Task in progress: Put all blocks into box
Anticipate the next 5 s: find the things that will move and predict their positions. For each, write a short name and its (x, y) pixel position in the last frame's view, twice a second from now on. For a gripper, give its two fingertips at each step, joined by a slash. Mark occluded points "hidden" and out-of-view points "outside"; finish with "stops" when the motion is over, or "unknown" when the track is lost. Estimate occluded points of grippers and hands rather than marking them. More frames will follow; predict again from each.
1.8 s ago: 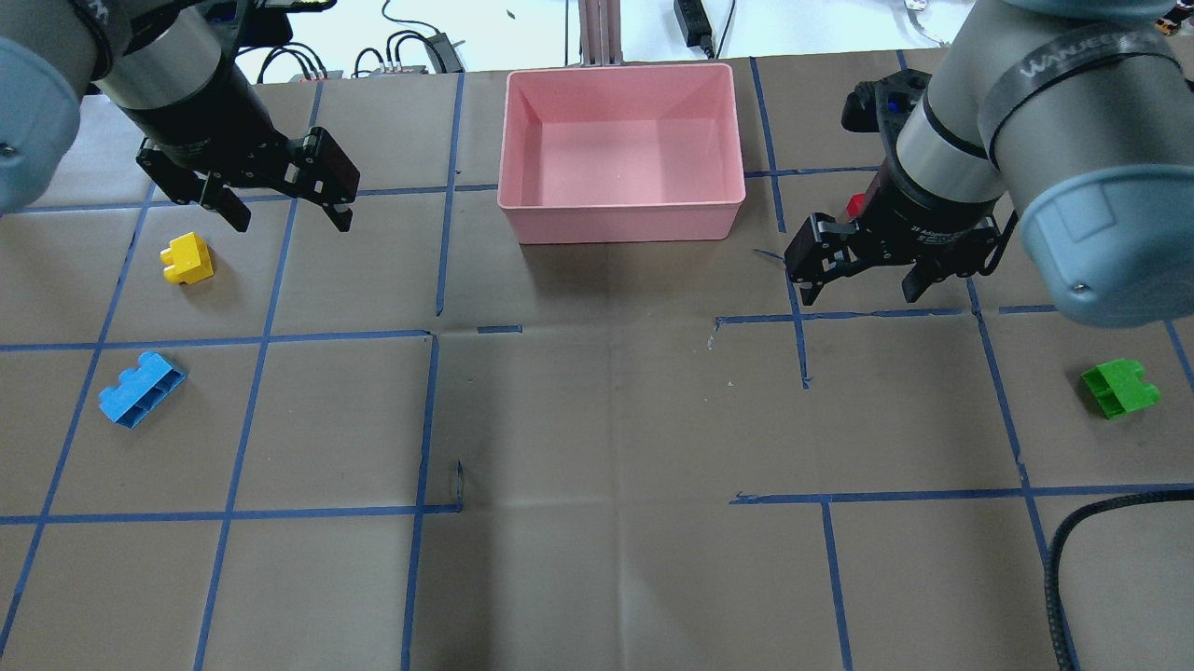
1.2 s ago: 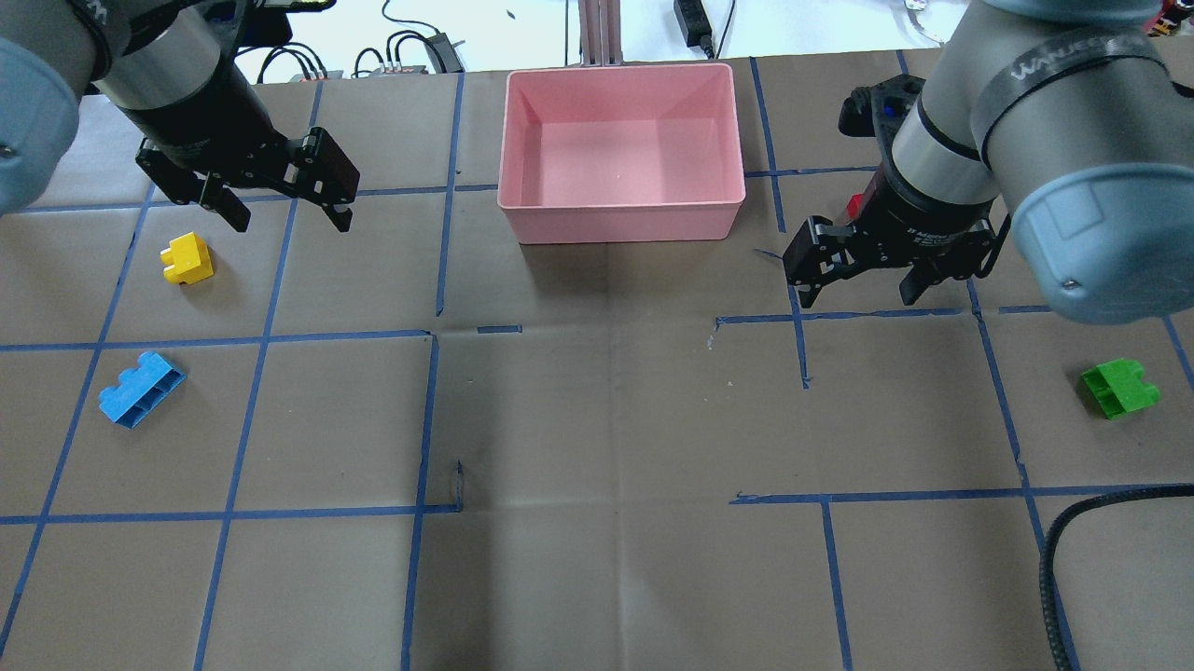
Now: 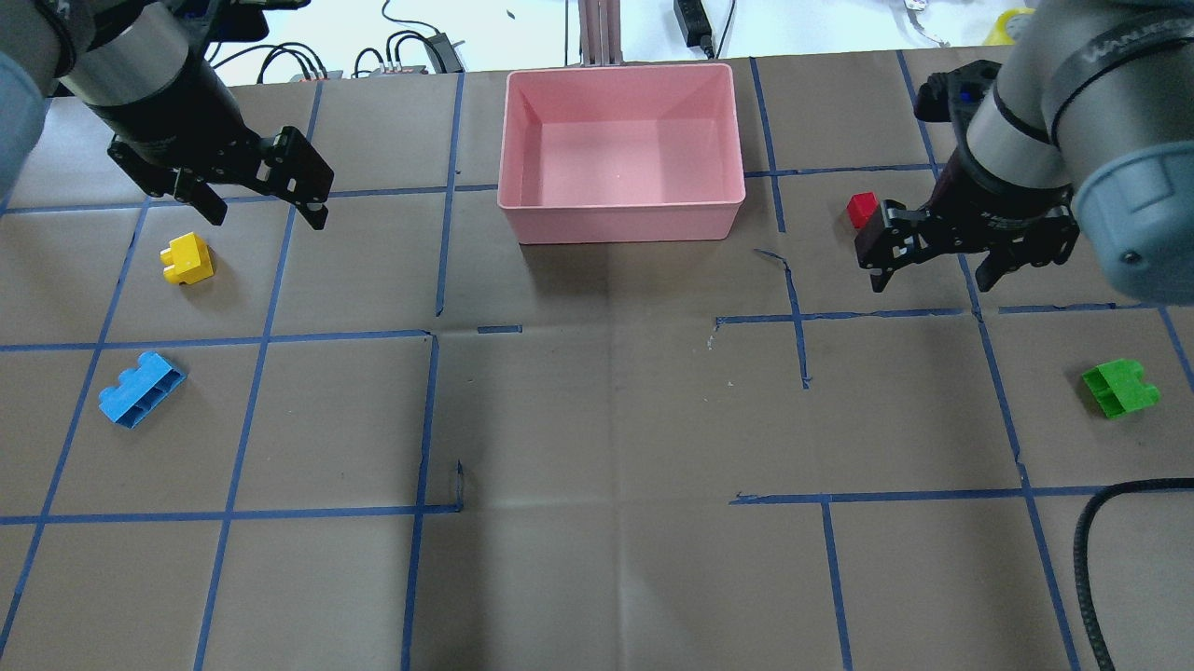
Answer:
robot's left gripper: (228, 220)/(320, 222) (75, 228)/(166, 224) outside/(11, 288) outside/(4, 344) (32, 306)/(62, 358) (92, 322)/(122, 369) (124, 339)/(154, 385) (132, 358)/(162, 401) (135, 361)/(165, 405) (144, 366)/(165, 397) (138, 363)/(158, 391)
robot's right gripper: (880, 284)/(977, 284) (1041, 252)/(1141, 244) (1140, 264)/outside (1162, 287)/outside (1128, 343)/outside (1094, 372)/(1161, 358) (1090, 376)/(1152, 357) (1095, 385)/(1155, 366) (1093, 391)/(1153, 372) (1092, 390)/(1148, 373) (1096, 391)/(1143, 377)

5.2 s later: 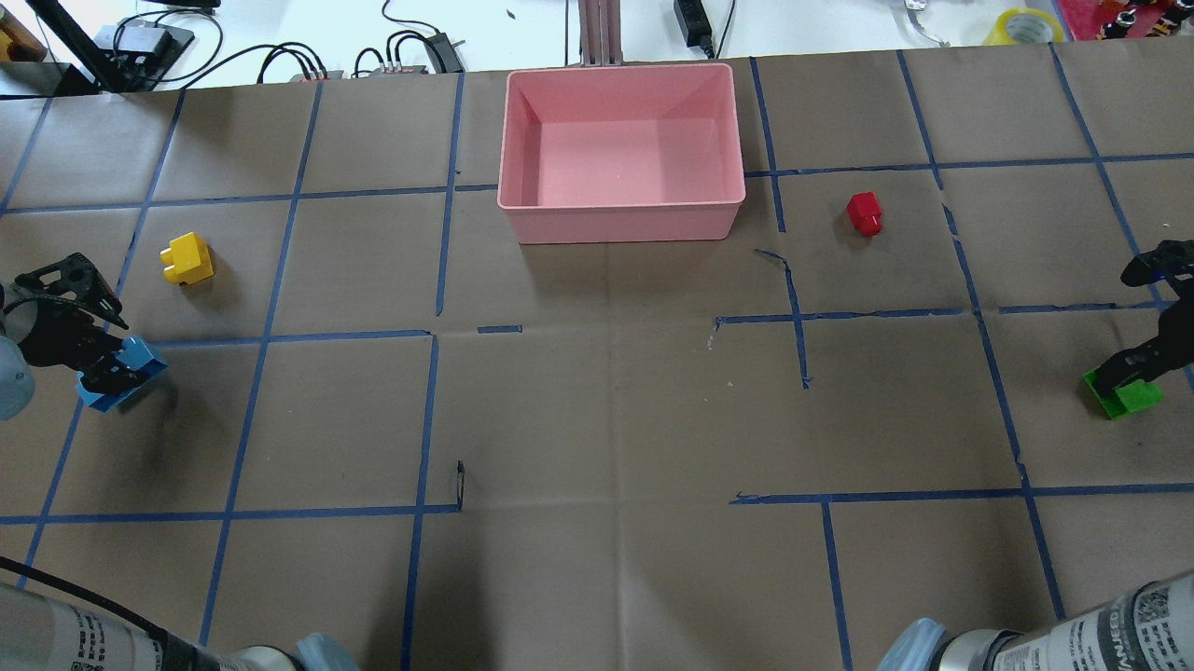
blue block: (119, 375) (69, 293) (165, 184) (335, 114) (485, 108) (562, 142) (581, 180) (582, 183) (582, 183) (578, 182) (571, 181)
green block: (1123, 388) (1136, 377) (1180, 323) (1145, 246) (1079, 162) (969, 98) (838, 75) (725, 81) (648, 87) (648, 128) (687, 189)
robot's left gripper: (122, 349)/(144, 378) (71, 270)/(98, 297) (154, 164)/(189, 184) (312, 78)/(354, 85) (474, 90)/(516, 89) (540, 119)/(581, 116) (530, 111)/(593, 103) (433, 65)/(500, 54) (281, 66)/(348, 53) (141, 113)/(210, 99) (50, 161)/(120, 136)
robot's right gripper: (1100, 391)/(1140, 378) (1113, 379)/(1154, 366) (1157, 323)/outside (1127, 241)/(1175, 230) (1058, 160)/(1104, 155) (943, 88)/(990, 89) (804, 64)/(849, 77) (698, 72)/(741, 91) (619, 72)/(660, 91) (596, 82)/(653, 107) (647, 59)/(711, 80)

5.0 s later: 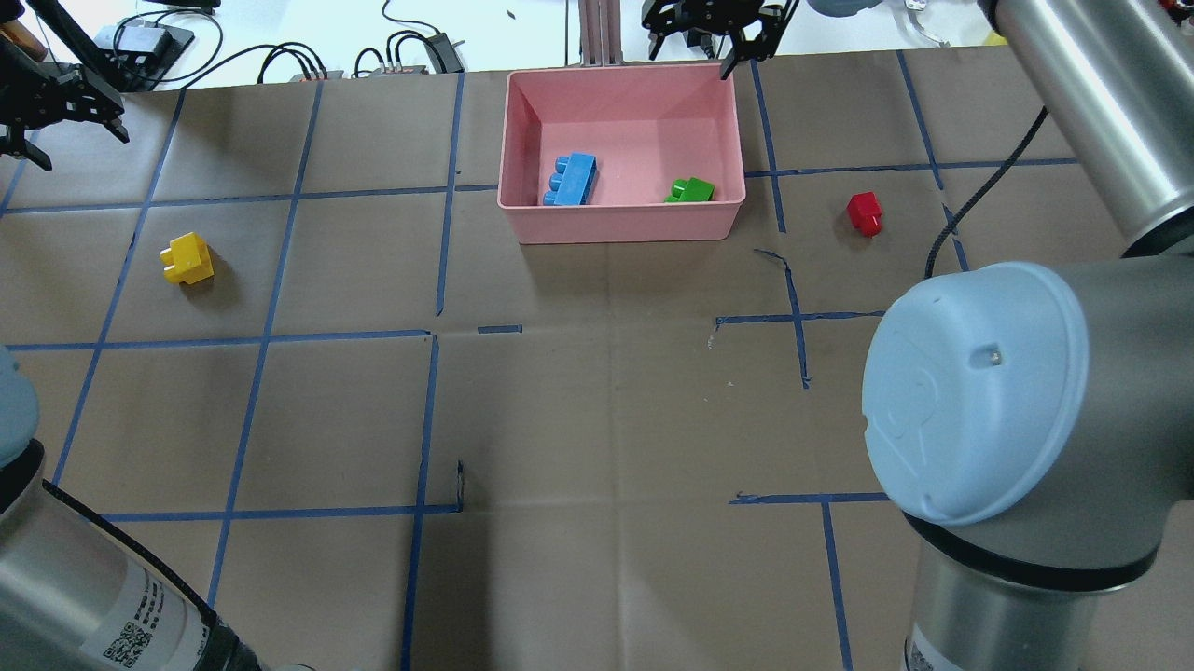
yellow block: (187, 259) (187, 259) (187, 259) (187, 259) (187, 259) (187, 259) (187, 261) (181, 243) (139, 184) (216, 146) (301, 109)
red block: (864, 213) (864, 213) (864, 213) (864, 213) (864, 213) (864, 213) (867, 216) (875, 197) (900, 164) (838, 135) (770, 107)
robot's left gripper: (49, 164)/(119, 138) (75, 213)/(138, 177) (126, 258)/(182, 221) (141, 269)/(195, 233) (149, 270)/(202, 235) (159, 277)/(210, 243) (169, 272)/(204, 249) (167, 256)/(200, 234) (120, 195)/(159, 177) (128, 117)/(173, 104) (248, 92)/(294, 85)
robot's right gripper: (659, 57)/(724, 76) (808, 64)/(880, 67) (844, 121)/(916, 120) (841, 174)/(906, 169) (841, 209)/(902, 204) (837, 216)/(896, 212) (851, 217)/(879, 215) (859, 201)/(883, 199) (881, 167)/(907, 165) (873, 130)/(901, 131) (771, 99)/(795, 106)

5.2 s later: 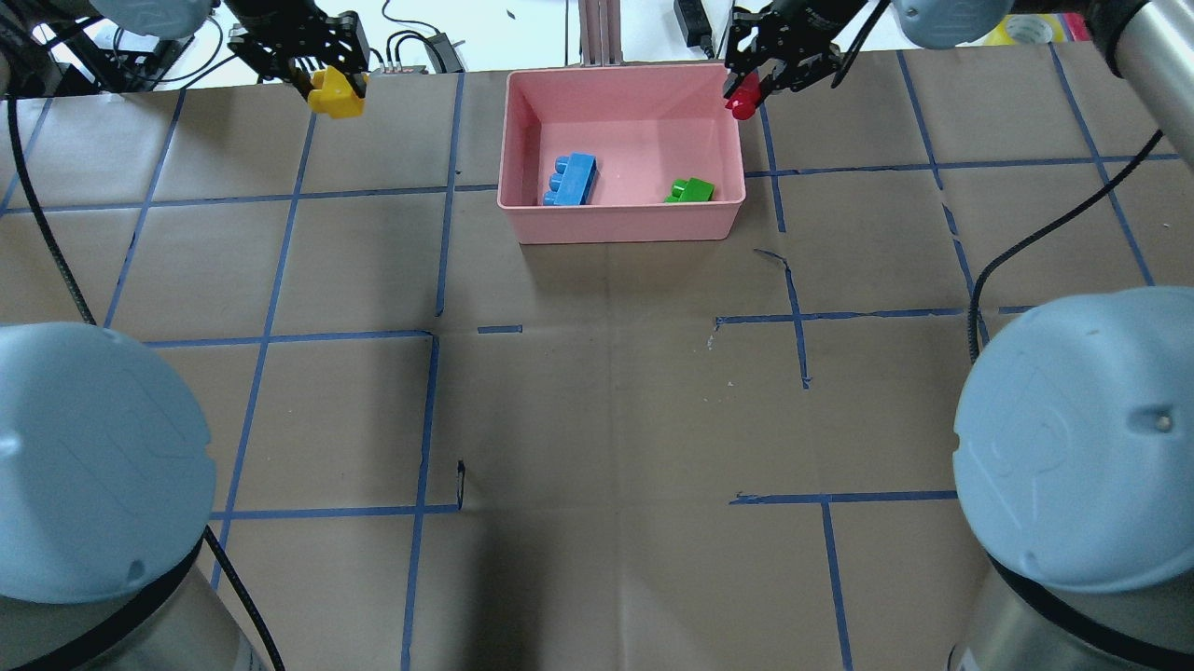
yellow block: (336, 93) (418, 107) (499, 120) (527, 156) (526, 173) stops
red block: (743, 95) (707, 135) (671, 174) (659, 188) stops
robot's left gripper: (311, 95)/(356, 91) (435, 108)/(478, 106) (494, 115)/(536, 112) (498, 105)/(555, 99) (435, 73)/(503, 66) (296, 71)/(372, 65) (249, 154)/(338, 146) (259, 211)/(351, 204) (265, 204)/(360, 205) (258, 199)/(353, 204) (269, 198)/(362, 204)
robot's right gripper: (725, 94)/(749, 103) (650, 104)/(673, 114) (635, 98)/(686, 120) (710, 89)/(771, 109) (828, 97)/(905, 103) (859, 106)/(951, 107) (814, 166)/(908, 162) (776, 228)/(868, 222) (774, 250)/(866, 244) stops

